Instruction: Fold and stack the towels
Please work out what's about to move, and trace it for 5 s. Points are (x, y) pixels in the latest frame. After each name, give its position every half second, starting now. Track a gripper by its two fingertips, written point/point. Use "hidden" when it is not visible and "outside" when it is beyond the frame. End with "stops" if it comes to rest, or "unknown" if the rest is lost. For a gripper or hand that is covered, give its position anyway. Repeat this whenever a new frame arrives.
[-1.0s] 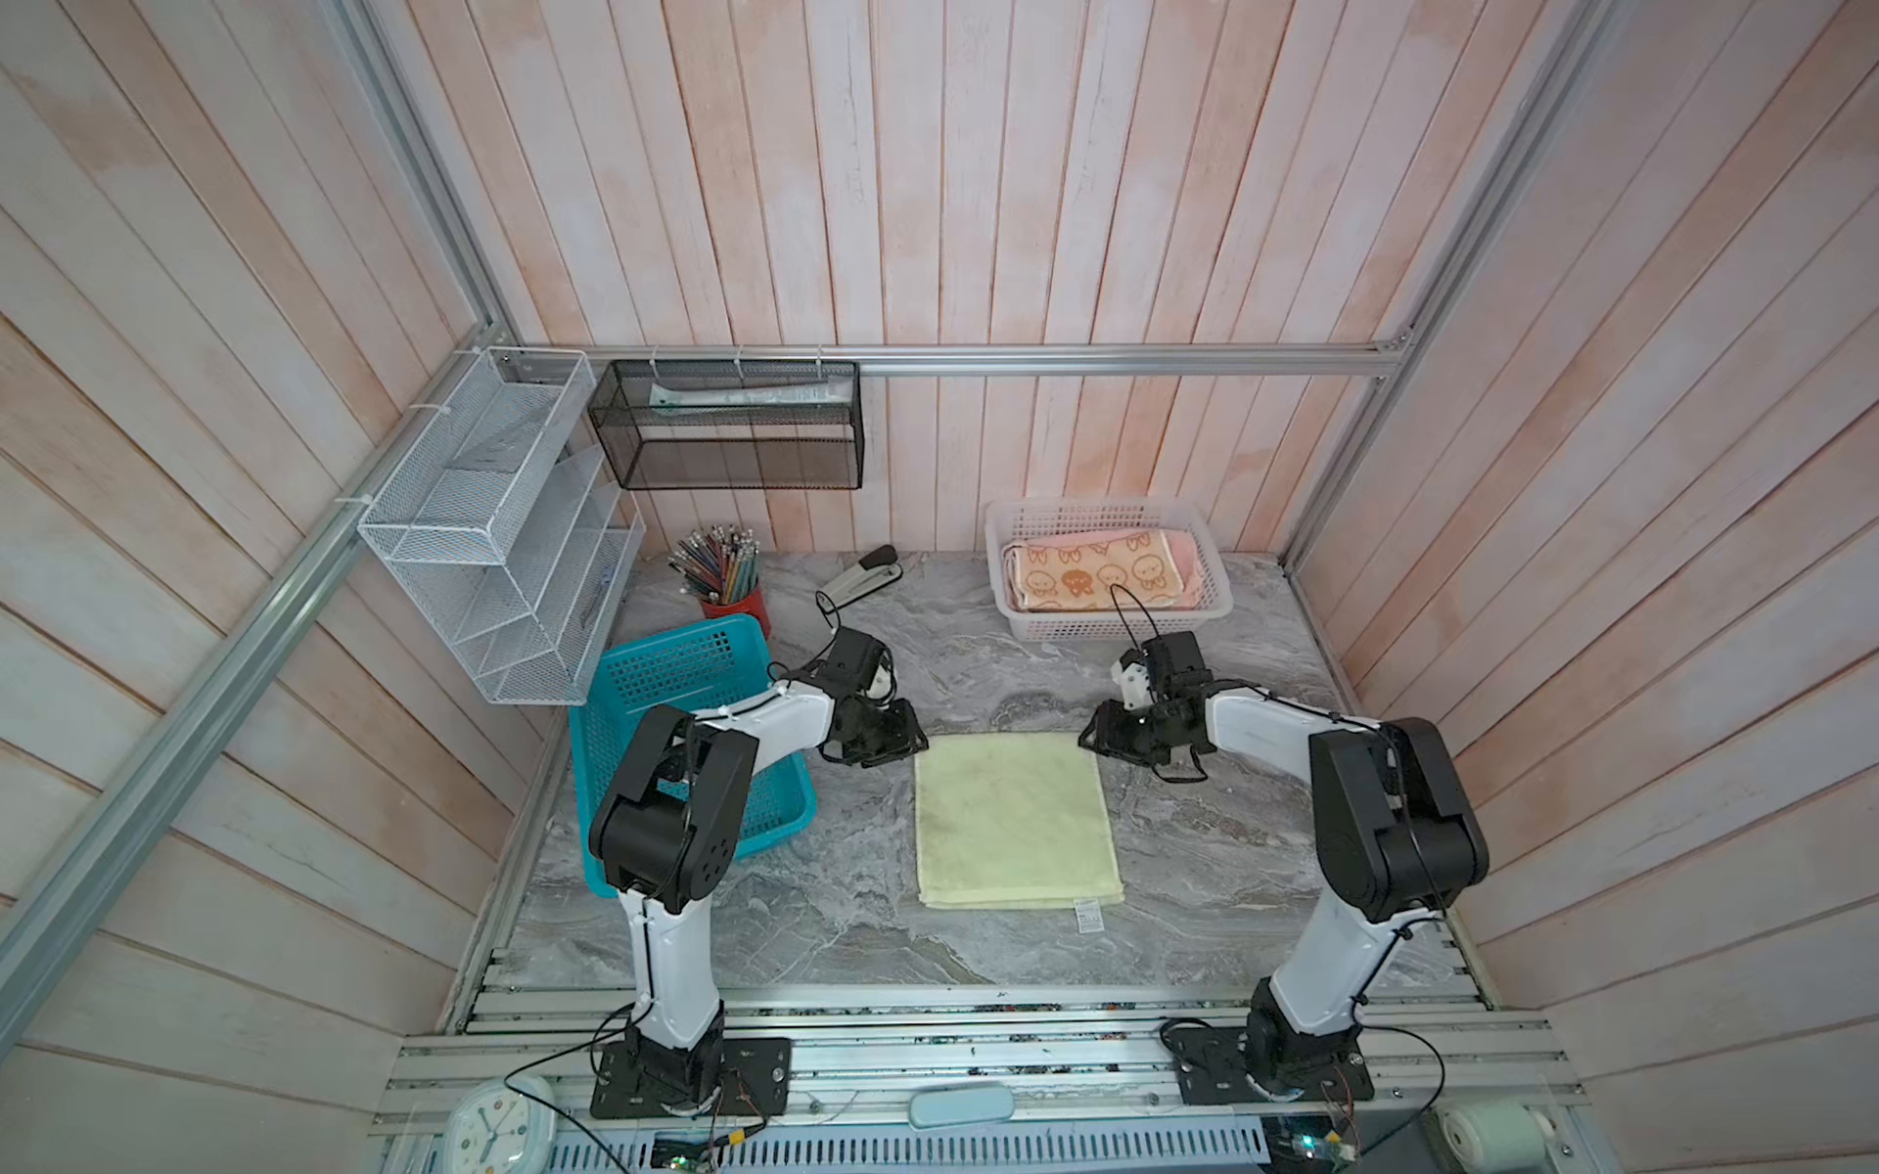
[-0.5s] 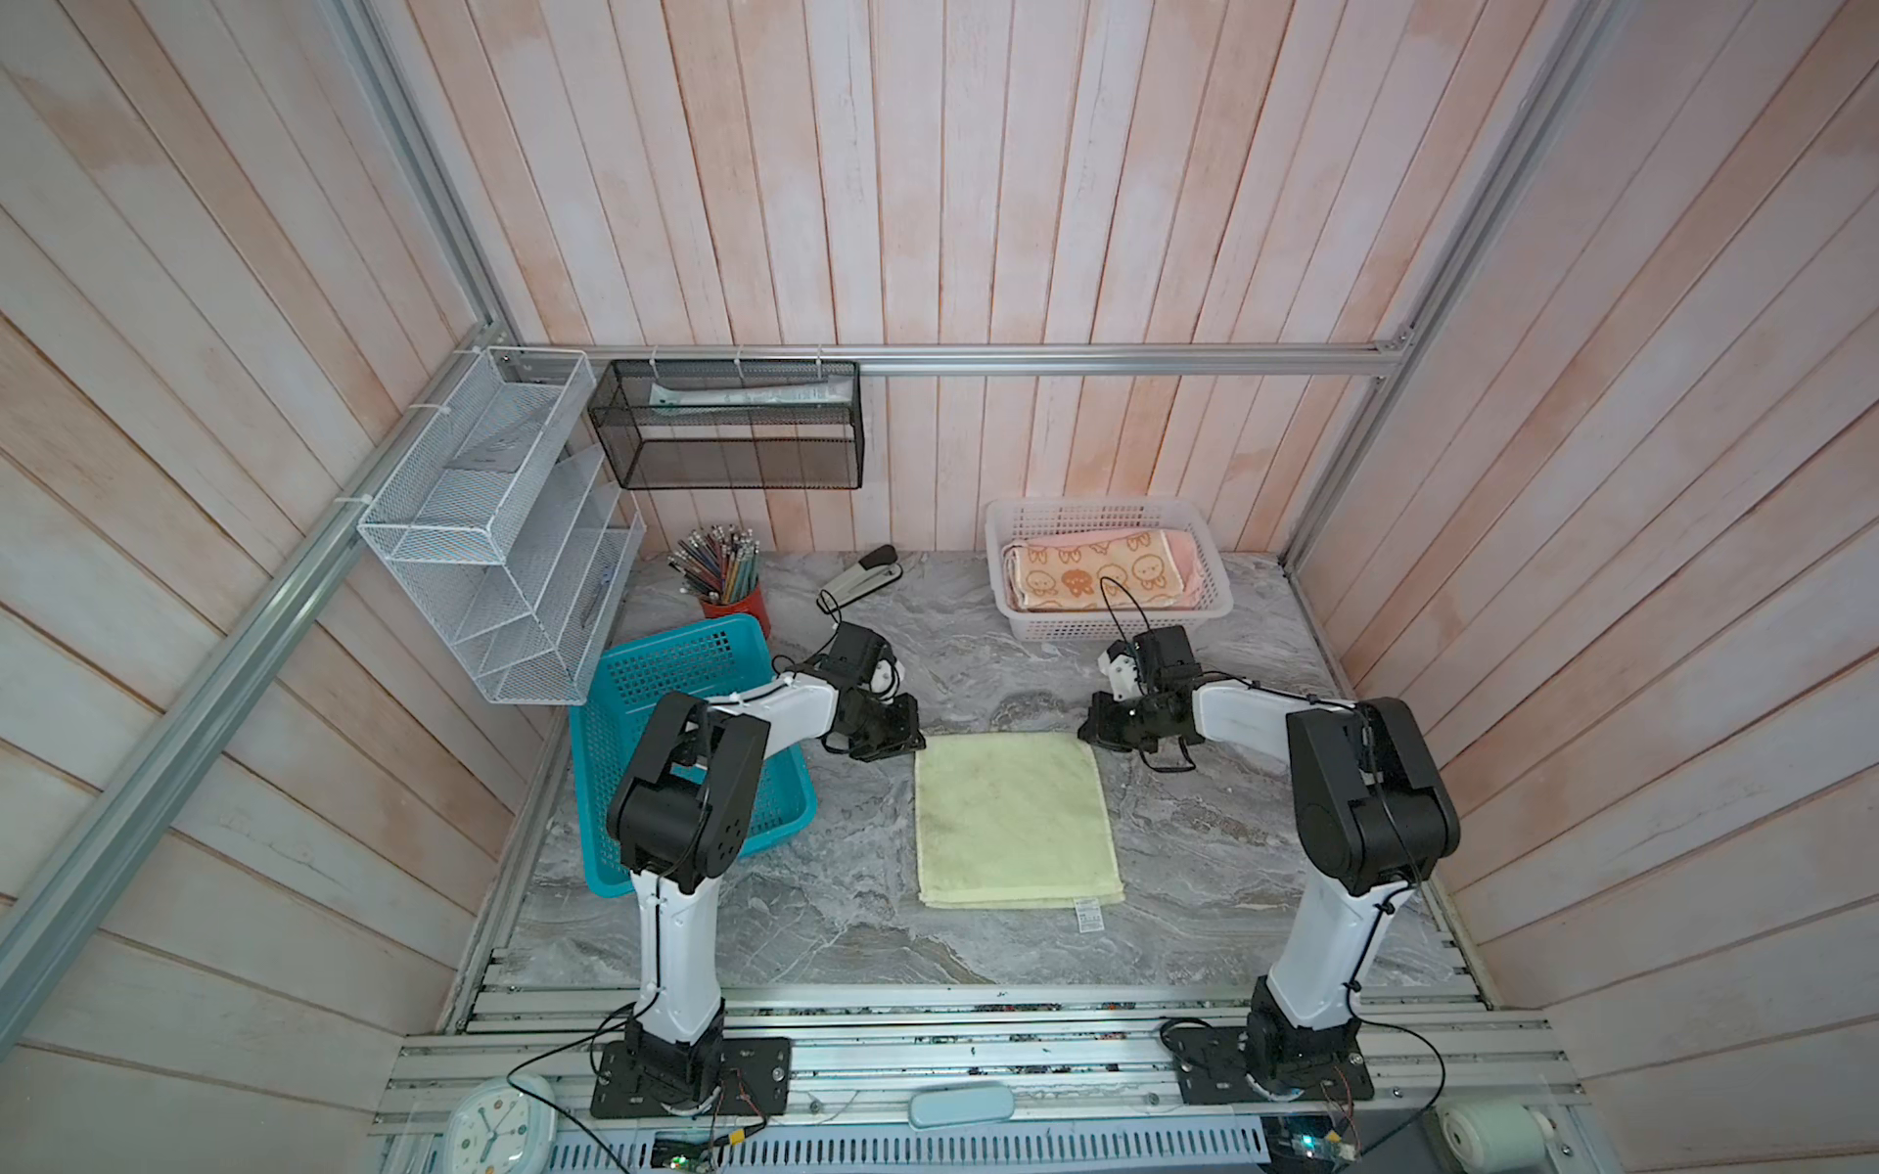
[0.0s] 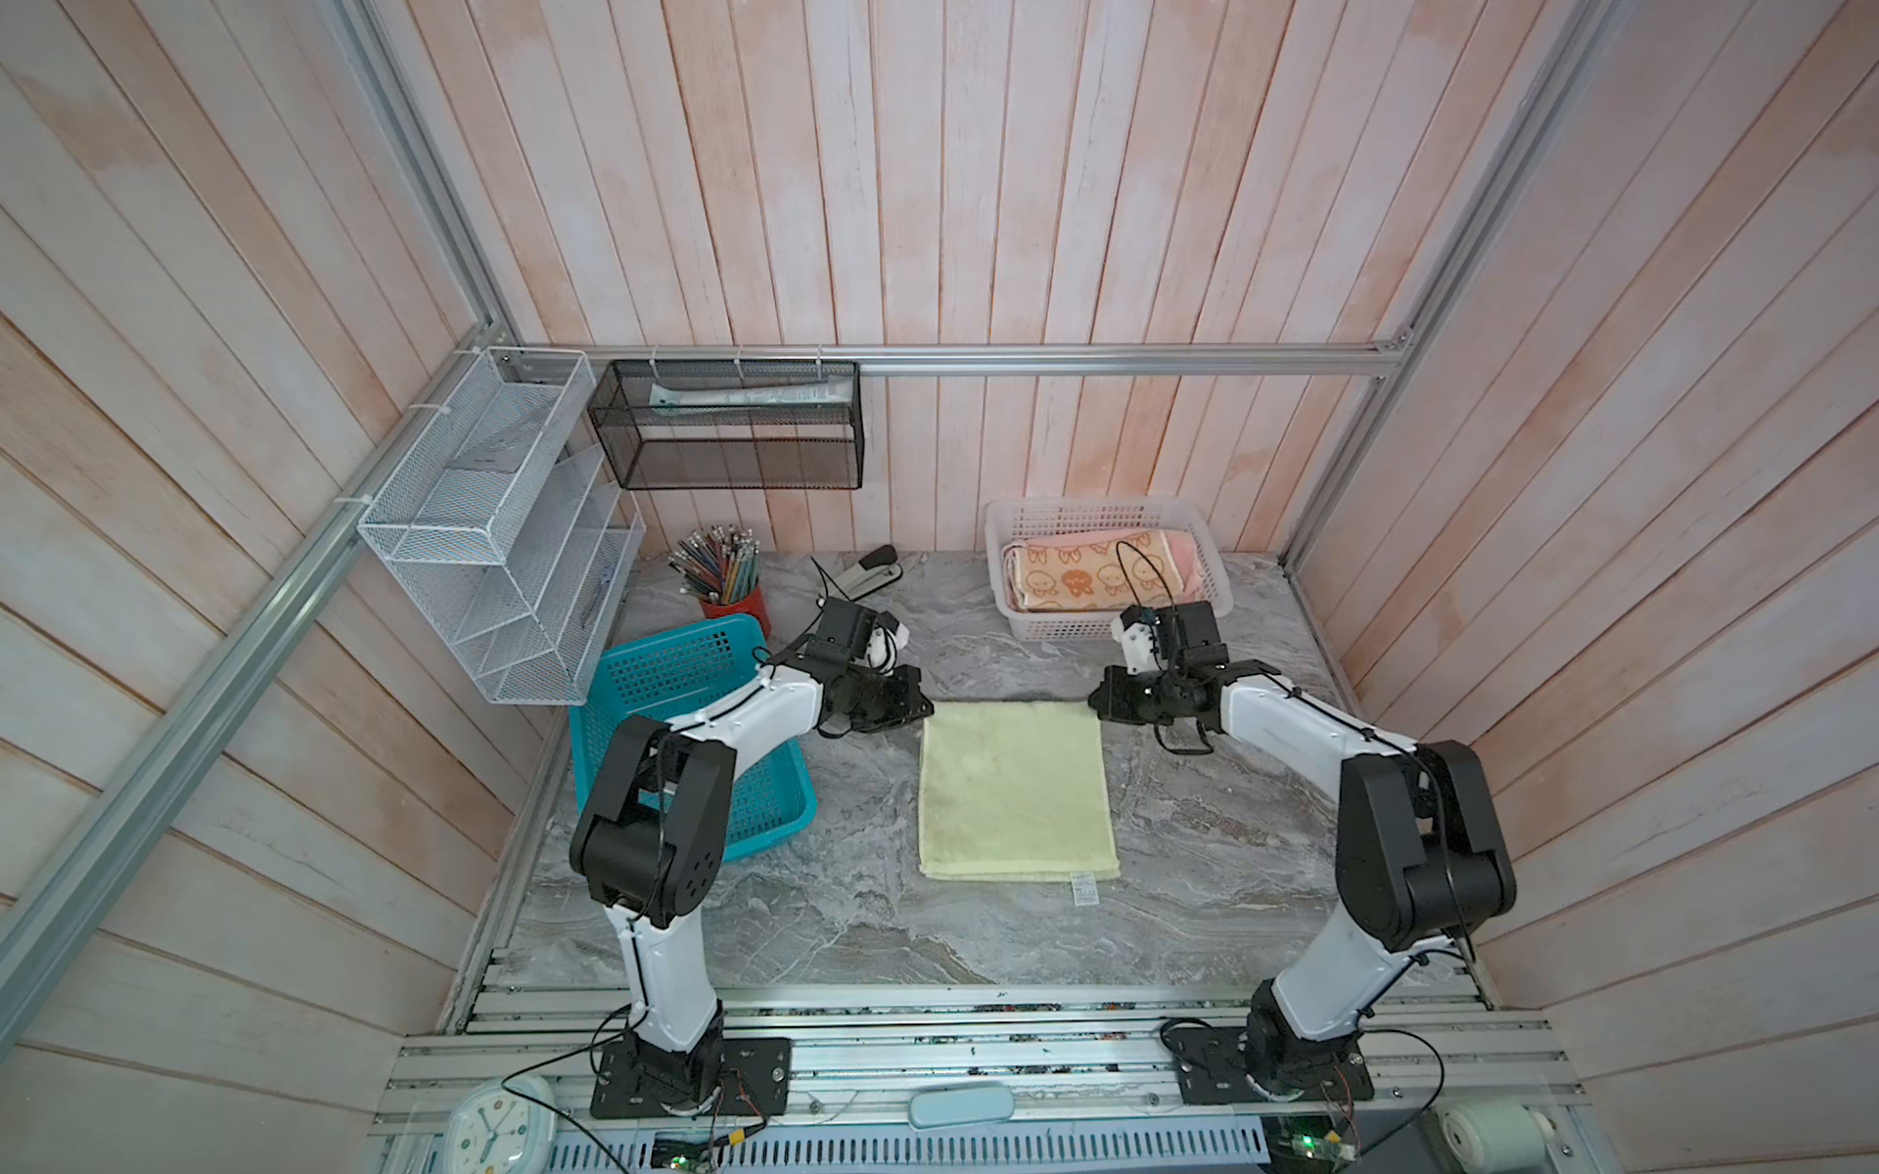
yellow and teal towel: (1016, 790) (1007, 781) (1007, 784) (1007, 787) (1007, 790) (1007, 791) (1007, 795) (1007, 795) (1007, 795) (1003, 773) (998, 724)
left gripper: (934, 704)/(931, 713) (925, 731)/(922, 740) (925, 751)/(922, 760) (925, 772)/(922, 781) (925, 792)/(922, 801) (924, 787)/(920, 797) (938, 811)/(932, 825) (1022, 773)/(1017, 787) (1055, 808)/(1050, 818) (1052, 802)/(1046, 812) (1027, 770)/(1021, 782)
right gripper: (1089, 696)/(1092, 704) (1095, 719)/(1098, 728) (1094, 745)/(1097, 754) (1093, 772)/(1096, 781) (1092, 798)/(1095, 807) (1094, 788)/(1097, 797) (1090, 824)/(1096, 835) (1089, 808)/(1098, 819) (1072, 812)/(1081, 821) (1058, 769)/(1065, 779) (1044, 685)/(1047, 697)

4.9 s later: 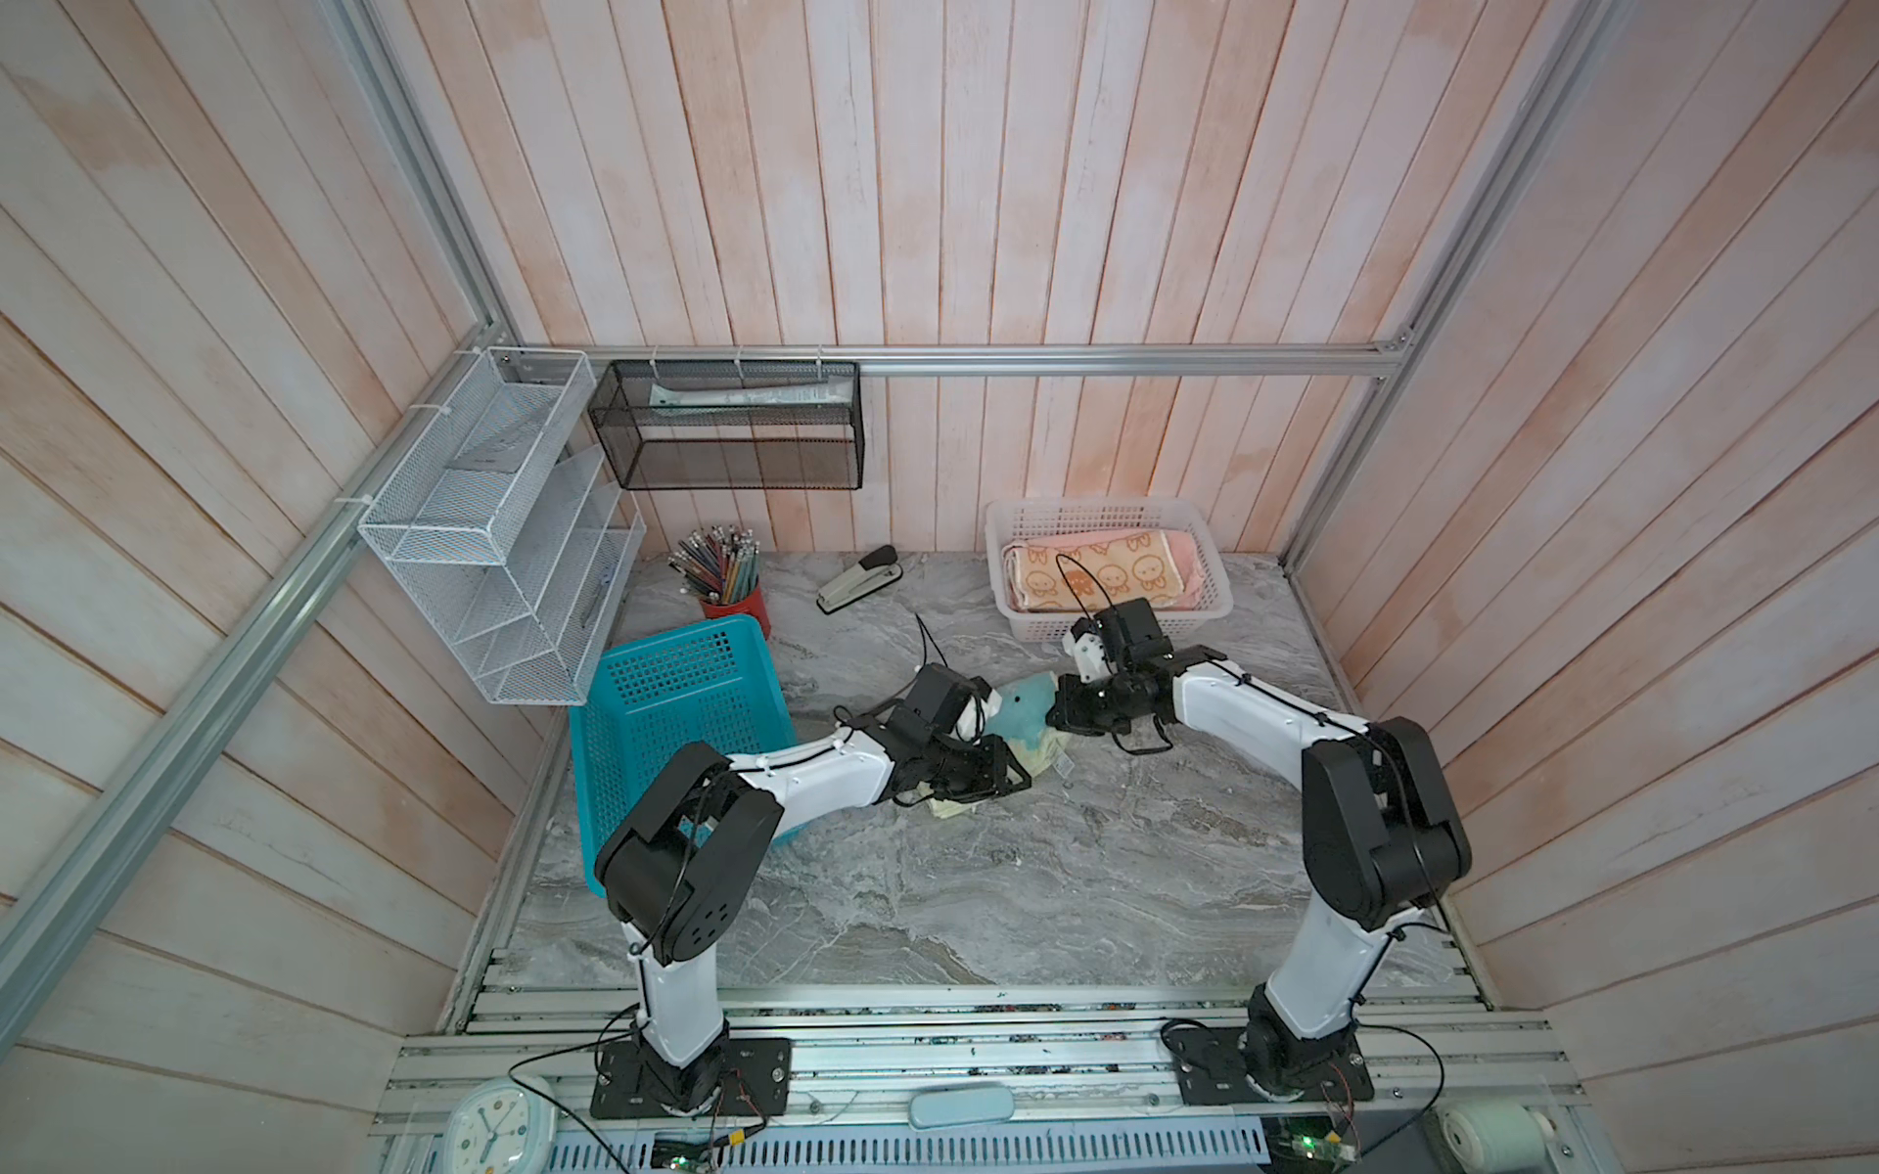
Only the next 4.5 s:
yellow and teal towel: (998, 743) (998, 650) (1019, 604) (1059, 582) (1084, 569) stops
left gripper: (1030, 775)/(1025, 787) (1011, 753)/(1005, 765) (995, 738)/(988, 749) (990, 730)/(982, 741) (958, 723)/(945, 734) (885, 717)/(864, 728) (813, 711)/(783, 723) (766, 707)/(731, 721) (758, 706)/(724, 725) (749, 705)/(716, 729)
right gripper: (1048, 710)/(1051, 722) (1026, 583)/(1029, 597) (1053, 548)/(1057, 562) (1105, 552)/(1110, 565) (1148, 575)/(1151, 593) (1177, 626)/(1174, 658) (1207, 677)/(1196, 724) (1222, 707)/(1208, 763) stops

